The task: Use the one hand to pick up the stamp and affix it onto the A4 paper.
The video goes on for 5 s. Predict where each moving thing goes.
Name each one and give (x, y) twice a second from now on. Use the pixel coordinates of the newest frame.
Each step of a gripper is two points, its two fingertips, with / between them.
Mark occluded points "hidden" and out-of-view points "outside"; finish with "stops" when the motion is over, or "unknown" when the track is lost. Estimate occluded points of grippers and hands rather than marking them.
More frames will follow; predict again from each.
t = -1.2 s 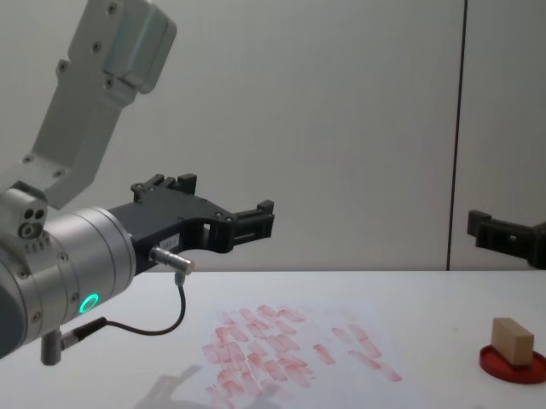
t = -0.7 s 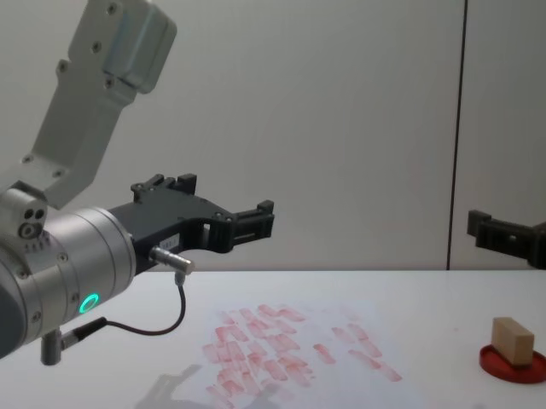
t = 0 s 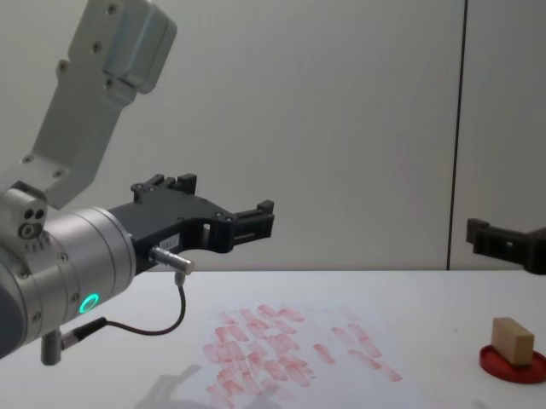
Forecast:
wooden block stamp: (513, 342) (513, 342) (513, 342) (513, 342) (513, 342) (515, 344) (520, 348) (514, 324) (478, 270) (425, 269) (380, 318)
right gripper: (473, 230)/(544, 228) (479, 266)/(544, 262) (479, 292)/(544, 287) (478, 318)/(544, 313) (489, 326)/(534, 322) (496, 333)/(529, 330) (501, 338)/(527, 335) (497, 315)/(519, 313) (464, 262)/(485, 260) (410, 259)/(432, 257) (363, 308)/(384, 305)

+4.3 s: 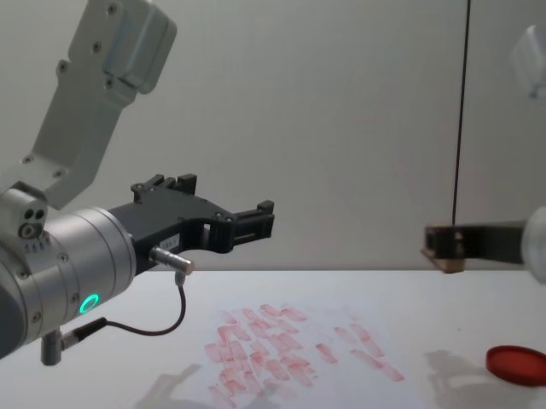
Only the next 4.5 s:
wooden block stamp: (444, 249) (398, 298) (352, 348) (338, 363) (339, 357) (381, 339) (434, 318) (487, 297) (512, 329) (520, 349)
round red ink pad: (522, 366) (519, 368) (517, 371) (511, 377) hidden hidden hidden (520, 366) stops
white paper with red marks: (309, 359) (306, 360) (303, 362) (299, 366) (299, 361) stops
right gripper: (429, 239)/(450, 238) (382, 288)/(403, 286) (335, 337)/(356, 334) (321, 353)/(341, 350) (319, 357)/(343, 353) (361, 342)/(385, 338) (414, 321)/(439, 318) (467, 301)/(492, 299) (490, 323)/(518, 321) (485, 323)/(538, 320)

